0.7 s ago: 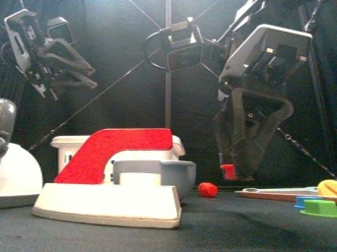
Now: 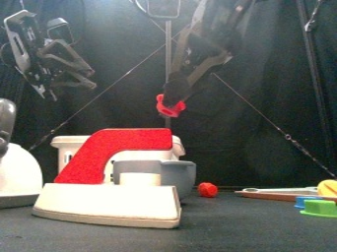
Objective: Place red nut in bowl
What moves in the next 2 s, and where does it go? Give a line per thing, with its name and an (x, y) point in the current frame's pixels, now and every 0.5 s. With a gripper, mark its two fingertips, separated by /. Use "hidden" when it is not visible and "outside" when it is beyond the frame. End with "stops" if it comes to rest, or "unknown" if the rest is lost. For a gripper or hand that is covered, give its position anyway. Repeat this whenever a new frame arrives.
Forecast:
red nut: (171, 106) hidden hidden (155, 159) hidden
left gripper: (94, 72)/(96, 86) (93, 73)/(95, 87) (93, 75)/(95, 89) (94, 79)/(95, 93) (94, 79)/(95, 93)
right gripper: (170, 107)/(167, 104) (160, 125)/(155, 122) (156, 139)/(148, 137) (157, 146)/(148, 144) (157, 147)/(148, 145)

